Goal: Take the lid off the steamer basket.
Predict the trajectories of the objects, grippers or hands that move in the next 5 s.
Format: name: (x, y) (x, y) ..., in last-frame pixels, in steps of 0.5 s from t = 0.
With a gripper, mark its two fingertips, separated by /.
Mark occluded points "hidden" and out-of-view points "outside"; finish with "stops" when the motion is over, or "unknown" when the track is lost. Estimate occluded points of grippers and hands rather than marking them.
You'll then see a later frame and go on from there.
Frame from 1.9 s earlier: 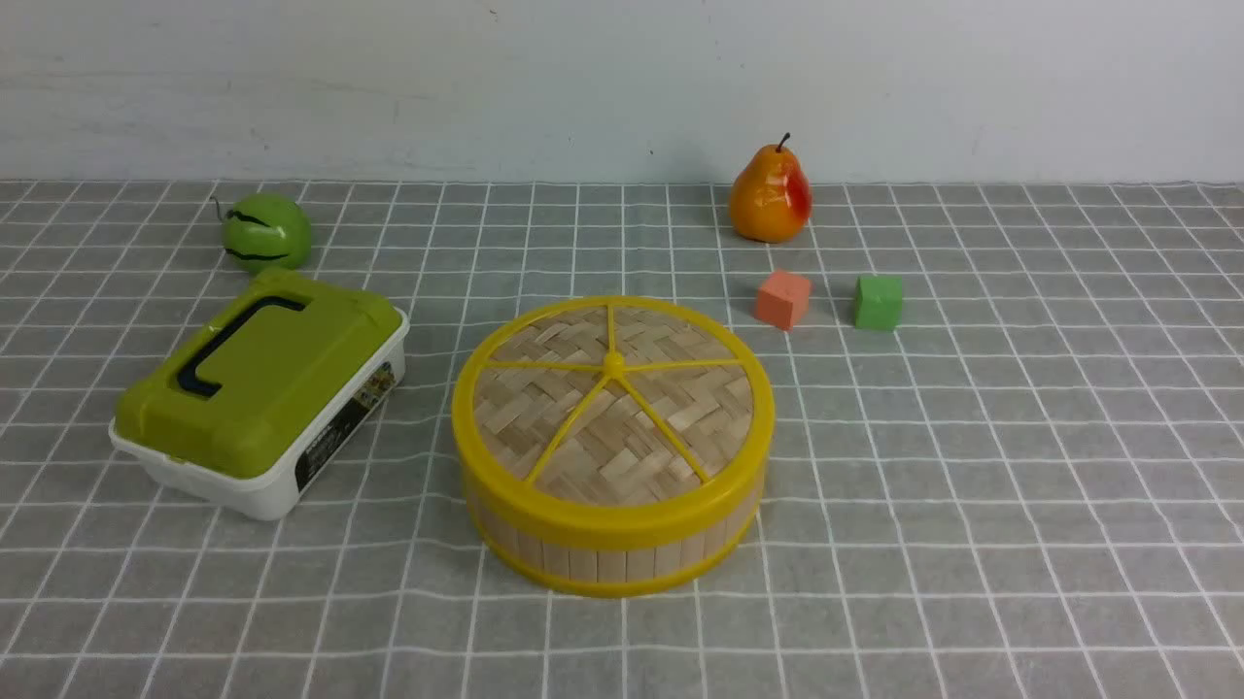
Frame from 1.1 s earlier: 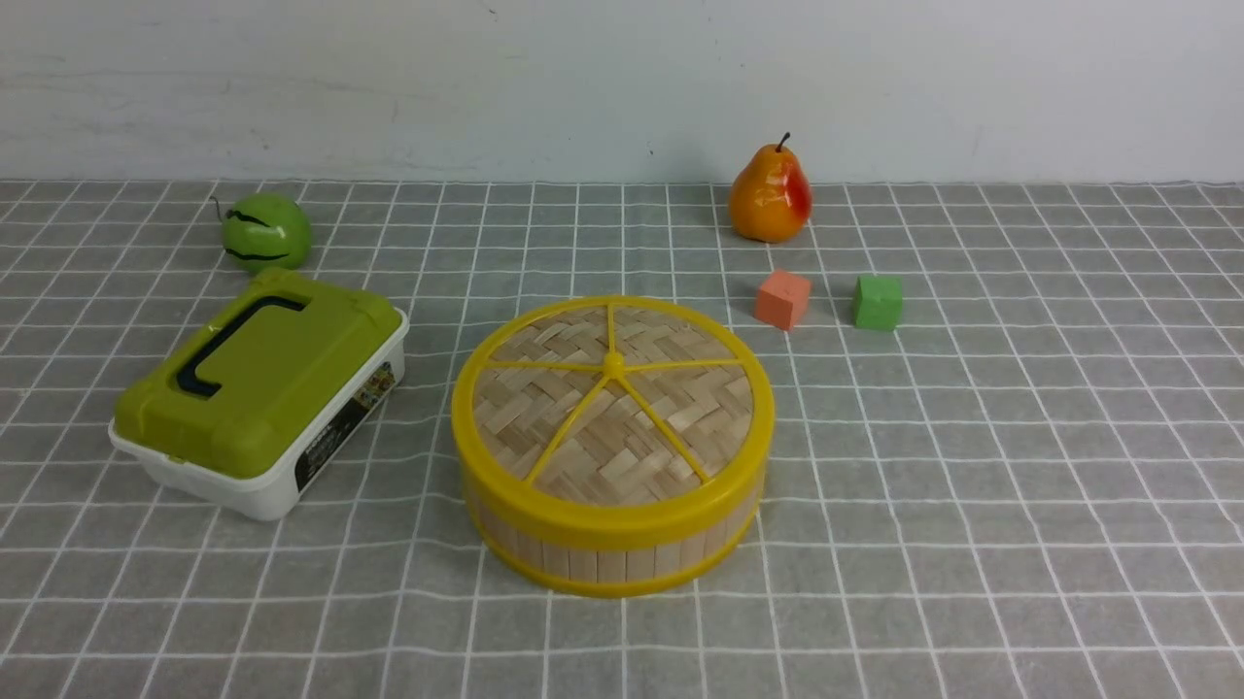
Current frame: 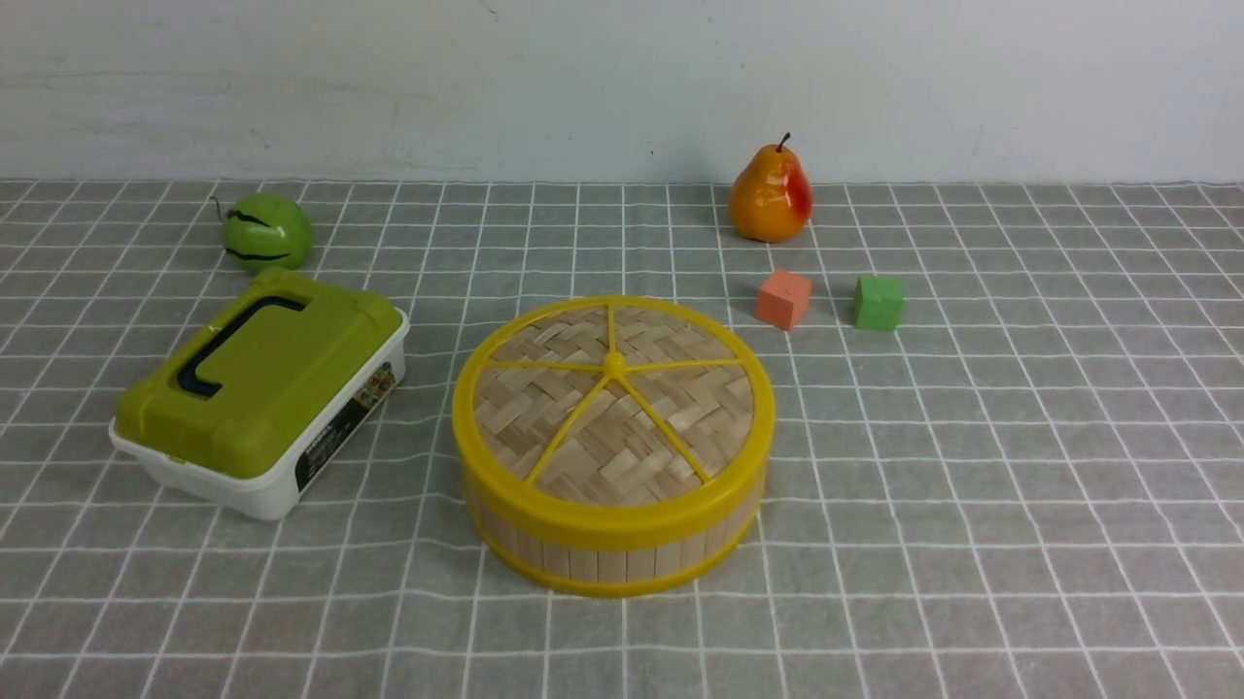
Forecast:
yellow-rimmed woven steamer lid: (612, 415) (612, 415) (612, 415) (612, 415) (612, 415) (612, 415) (612, 415) (612, 415) (618, 402) (645, 332) (948, 231)
robot's right gripper: outside outside outside outside (1142, 384)/(1144, 383) (800, 261)/(805, 258) (611, 328)/(668, 299) (599, 358)/(636, 342) (593, 371)/(621, 357) (632, 255)/(645, 248) (959, 190)/(975, 181)

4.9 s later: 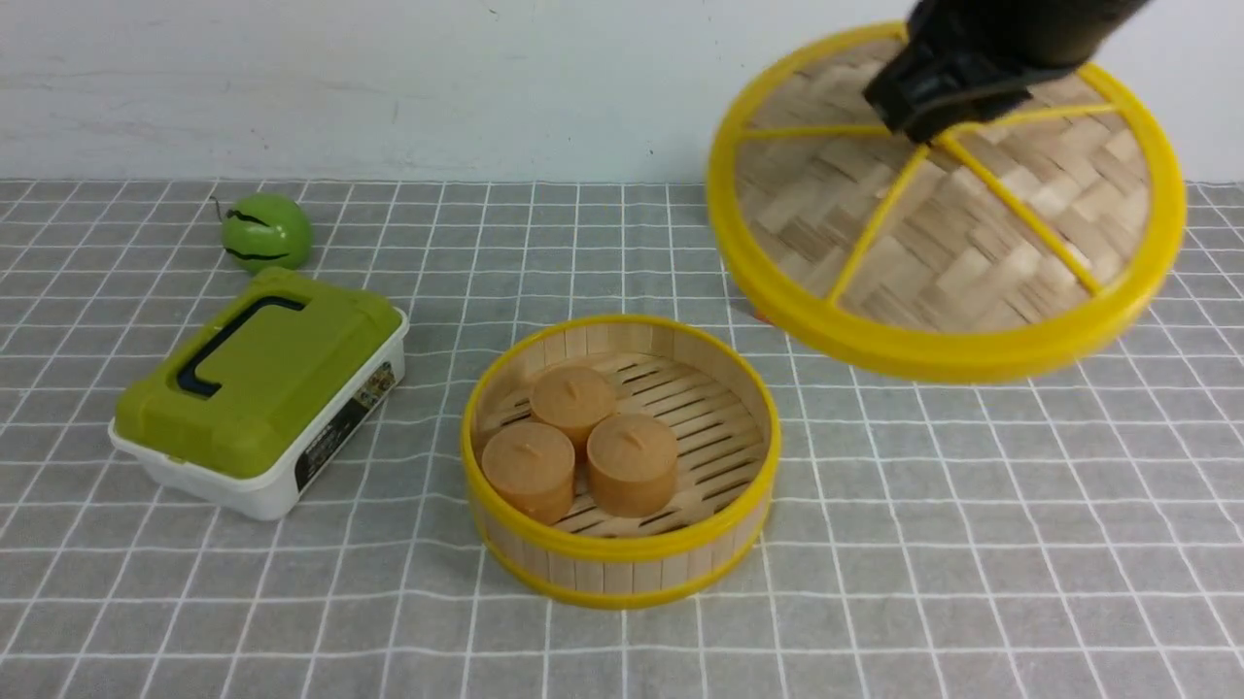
yellow-rimmed woven steamer lid: (945, 200) (959, 357) (970, 483) stops
robot's right gripper: (918, 127)/(934, 117) (1017, 375)/(1032, 371) (957, 397)/(1006, 385) (1191, 231)/(1199, 229) outside outside outside outside outside stops

